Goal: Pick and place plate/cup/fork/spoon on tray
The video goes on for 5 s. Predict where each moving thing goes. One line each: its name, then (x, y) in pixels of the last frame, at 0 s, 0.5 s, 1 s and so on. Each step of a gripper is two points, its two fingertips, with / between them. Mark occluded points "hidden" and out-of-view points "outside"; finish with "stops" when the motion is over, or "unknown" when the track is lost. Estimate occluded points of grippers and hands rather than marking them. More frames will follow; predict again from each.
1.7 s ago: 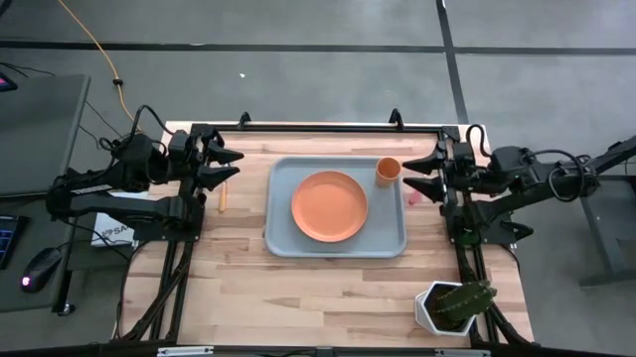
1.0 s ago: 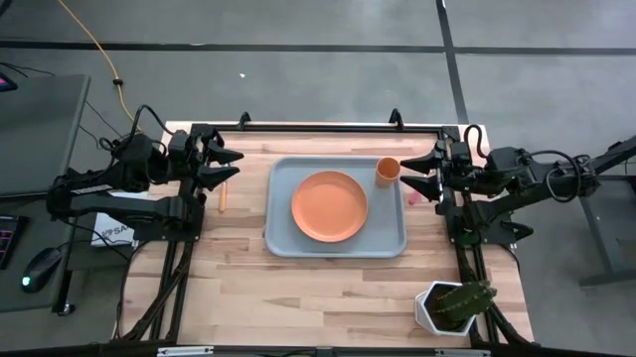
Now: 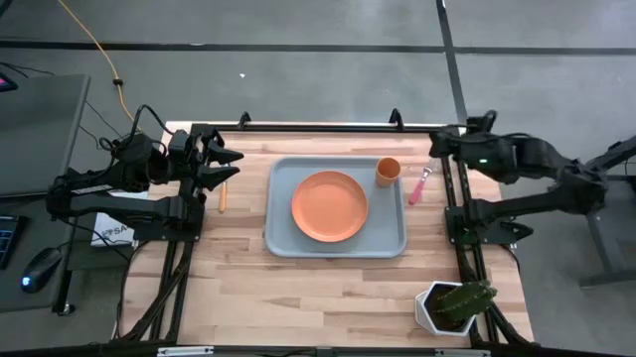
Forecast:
pink-handled fork: (421, 183) (421, 183) (421, 183) (421, 183) (421, 183) (423, 183) (423, 183) (423, 183) (423, 181) (416, 162) (409, 143)
robot's right gripper: (429, 134)/(441, 135) (429, 166)/(441, 172) (426, 178)/(436, 185) (422, 179)/(433, 187) (419, 181)/(429, 189) (422, 185)/(428, 189) (423, 186)/(426, 188) (423, 187)/(426, 188) (424, 184)/(427, 185) (424, 176)/(427, 177) (422, 149)/(425, 149)

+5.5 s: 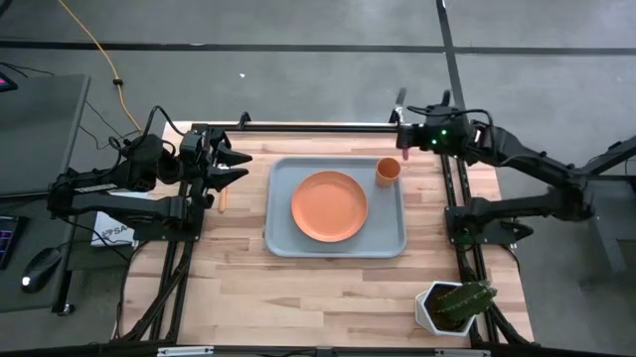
pink-handled fork: (402, 124) (357, 155) (311, 187) (281, 204) (277, 207) (281, 208) (287, 207) stops
robot's right gripper: (401, 131)/(404, 131) (357, 161)/(359, 160) (302, 204)/(304, 204) (280, 209)/(282, 209) (278, 208)/(281, 208) (286, 211)/(289, 211) (293, 211)/(295, 211) (293, 210)/(296, 210) (291, 209)/(297, 210) (281, 203)/(286, 203) (306, 201)/(306, 201)

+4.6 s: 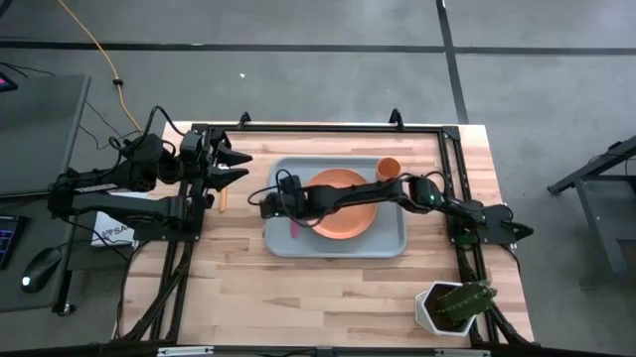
robot's left gripper: (251, 158)/(248, 170) (251, 158)/(248, 170) (252, 158)/(249, 170) (281, 169)/(281, 173) (288, 188)/(288, 188) (284, 188)/(284, 188) (276, 187)/(276, 187) (280, 188)/(280, 188) (285, 184)/(285, 184) (289, 184)/(289, 184) (280, 172)/(280, 172)
robot's right gripper: (280, 200)/(284, 199) (320, 205)/(320, 205) (361, 215)/(361, 215) (371, 190)/(371, 190) (370, 182)/(370, 182) stops

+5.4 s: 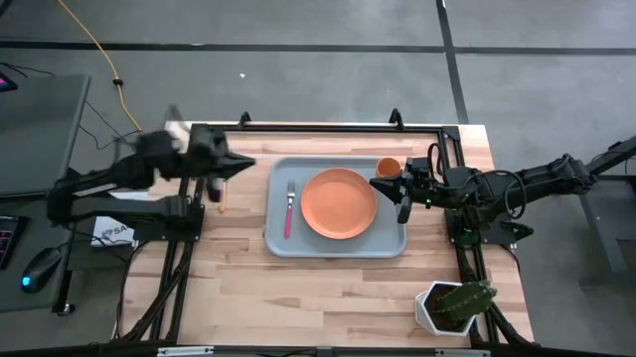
robot's left gripper: (257, 161)/(257, 161) (232, 171)/(232, 171) (240, 177)/(240, 177) (240, 176)/(240, 176) (240, 176)/(240, 176) (242, 167)/(241, 173) (243, 155)/(243, 172) (231, 137)/(241, 147) (204, 173)/(218, 178) (212, 175)/(224, 178) (218, 178)/(230, 181)

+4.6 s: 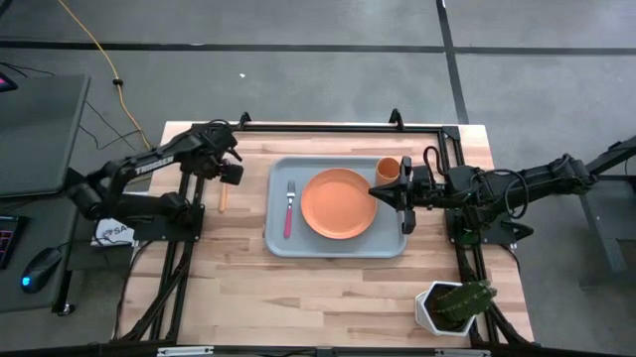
orange-handled spoon: (224, 185) (224, 185) (224, 185) (223, 185) (223, 185) (227, 181) (233, 178) (250, 180) (267, 184) (275, 178) (274, 184)
robot's left gripper: (212, 176)/(225, 179) (218, 179)/(230, 182) (217, 190)/(230, 192) (219, 189)/(227, 190) (222, 189)/(224, 189) (226, 185)/(228, 186) (232, 180)/(233, 180) (252, 185)/(253, 184) (269, 190)/(270, 190) (277, 182)/(278, 182) (275, 190)/(276, 190)

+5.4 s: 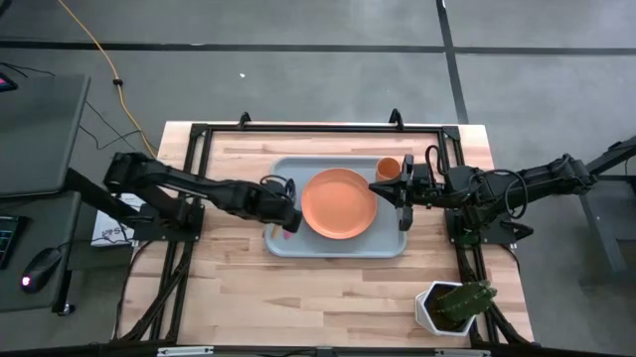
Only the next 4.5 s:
robot's left gripper: (282, 211)/(284, 212) (285, 210)/(287, 211) (284, 214)/(286, 214) (278, 213)/(280, 214) (279, 214)/(281, 214) (279, 215)/(283, 215) (279, 214)/(285, 215) (283, 210)/(289, 210) (296, 175)/(299, 178) (249, 167)/(246, 172)

